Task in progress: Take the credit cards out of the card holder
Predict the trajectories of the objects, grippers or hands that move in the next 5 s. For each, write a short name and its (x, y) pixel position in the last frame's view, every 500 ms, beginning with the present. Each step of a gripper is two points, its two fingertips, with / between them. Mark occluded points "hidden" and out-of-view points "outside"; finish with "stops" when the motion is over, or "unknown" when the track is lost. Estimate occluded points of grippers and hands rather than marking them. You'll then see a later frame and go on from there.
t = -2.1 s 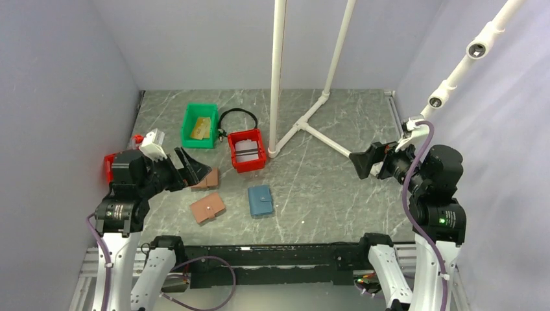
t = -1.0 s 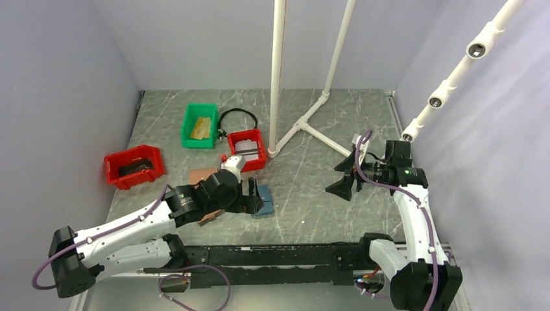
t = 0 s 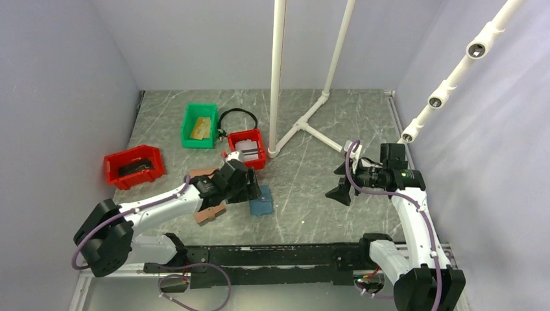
blue card holder: (260, 201) (260, 201) (264, 202) (269, 203) (284, 204) (290, 203) (290, 203) stops
robot's left gripper: (243, 197)/(260, 193) (243, 200)/(257, 194) (253, 197)/(256, 196) (261, 197)/(261, 197) (276, 199)/(276, 199) (283, 195)/(283, 195) (284, 195)/(284, 195) (278, 195)/(278, 195) (275, 192)/(275, 192) (277, 195)/(277, 195) (280, 194)/(280, 194)
robot's right gripper: (326, 194)/(334, 173) (322, 197)/(329, 175) (320, 199)/(326, 177) (306, 214)/(306, 190) (294, 215)/(292, 195) (293, 210)/(292, 198) (293, 201)/(293, 201) (290, 199)/(290, 199) (296, 191)/(296, 191) (291, 198)/(293, 192) (289, 198)/(290, 194)

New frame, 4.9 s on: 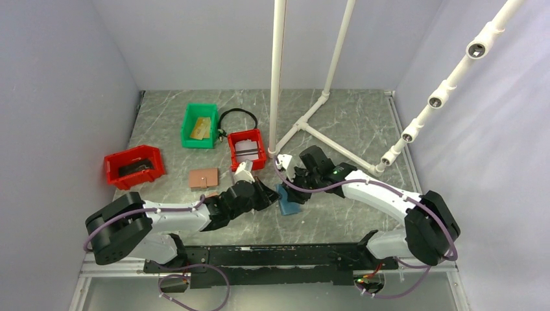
blue card holder: (288, 199) (285, 198) (279, 196) (284, 197) (277, 203) (283, 201) (279, 203) (276, 204) (277, 204) (275, 206) (271, 208)
robot's left gripper: (280, 194)/(280, 194) (277, 194)/(277, 194) (269, 194)/(269, 194) (261, 197)/(270, 194) (261, 202)/(275, 197) (264, 204)/(275, 201) (265, 205)/(265, 205) (251, 206)/(256, 205) (267, 190)/(276, 188) (274, 202)/(280, 200) (268, 209)/(278, 206)
robot's right gripper: (288, 199)/(291, 192) (289, 194)/(289, 194) (295, 187)/(295, 187) (295, 187)/(295, 187) (291, 191)/(291, 191) (293, 190)/(293, 190) (294, 189)/(294, 189) (297, 192)/(297, 192) stops

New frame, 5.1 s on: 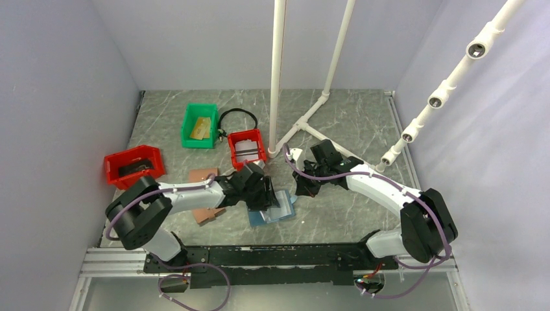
robot's left gripper: (267, 208)/(278, 205) (256, 198)/(272, 194) (271, 193)/(284, 189) (271, 205)/(288, 200) (270, 208)/(288, 202) (267, 208)/(286, 203) (265, 200)/(285, 197) (269, 201)/(289, 197) (270, 203)/(289, 200) (273, 203)/(282, 202) (274, 204)/(275, 204)

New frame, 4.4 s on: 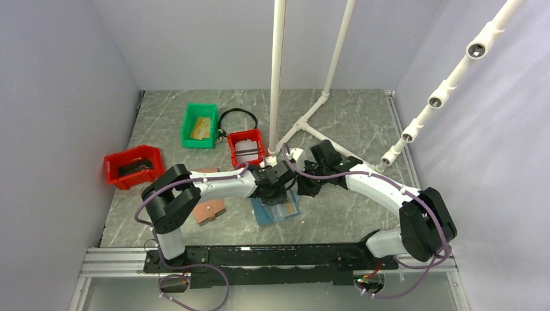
robot's left gripper: (273, 203)/(283, 201) (273, 205)/(276, 204) (272, 202)/(272, 202) (267, 201)/(270, 200) (249, 205)/(253, 204) (269, 188)/(277, 186) (275, 200)/(281, 198) (273, 204)/(278, 202) (276, 203)/(278, 202) stops
robot's right gripper: (299, 193)/(299, 193) (299, 192)/(299, 192) (300, 191)/(300, 191) (302, 188)/(302, 188) (302, 188)/(302, 188) (301, 190)/(303, 187) (293, 188)/(295, 184) (289, 197)/(291, 195) (288, 201)/(293, 198) (287, 203)/(290, 201) (289, 199)/(293, 197)

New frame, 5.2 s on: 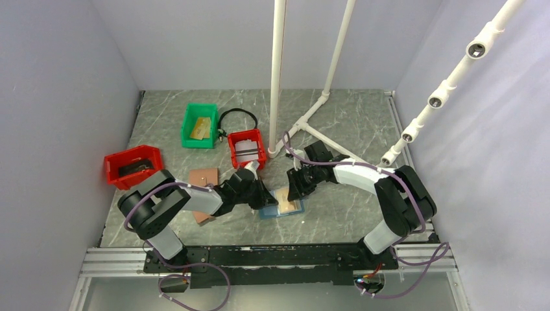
blue card holder: (280, 203) (280, 203) (280, 205) (279, 208) (278, 209) (278, 209) (278, 207) (278, 204) (280, 196) (283, 188) (285, 186)
gold credit card with black stripe: (288, 200) (287, 200) (287, 200) (287, 200) (287, 201) (286, 202) (283, 202) (283, 199) (282, 194) (280, 188) (281, 187)
robot's left gripper: (277, 202)/(277, 202) (276, 203)/(276, 203) (274, 205)/(277, 204) (273, 204)/(280, 199) (273, 202)/(280, 194) (271, 204)/(279, 197) (264, 208)/(269, 204) (268, 204)/(268, 204) (277, 195)/(277, 195) (280, 189)/(280, 189) (281, 186)/(282, 186)
robot's right gripper: (289, 199)/(293, 196) (288, 199)/(293, 196) (286, 202)/(286, 201) (283, 203)/(283, 203) (280, 207)/(281, 206) (278, 209)/(280, 207) (278, 207)/(281, 205) (280, 207)/(282, 205) (286, 194)/(288, 189) stops

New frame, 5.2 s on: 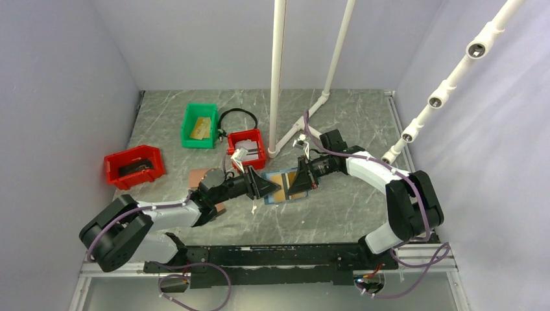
blue card holder: (285, 186) (284, 187) (286, 189) (286, 190) (287, 191) (287, 192) (285, 191) (282, 191) (275, 195) (271, 198) (269, 203)
gold credit card with black stripe: (281, 187) (281, 188) (283, 190) (283, 191) (284, 192) (284, 192) (285, 192) (285, 191) (286, 193) (286, 194) (280, 203)
robot's left gripper: (278, 185)/(280, 186) (277, 188)/(277, 188) (274, 189)/(274, 189) (263, 191)/(267, 193) (256, 194)/(264, 197) (266, 195)/(271, 197) (273, 196)/(273, 196) (269, 197)/(269, 197) (262, 200)/(262, 200) (259, 201)/(259, 201) (258, 206)/(258, 206)

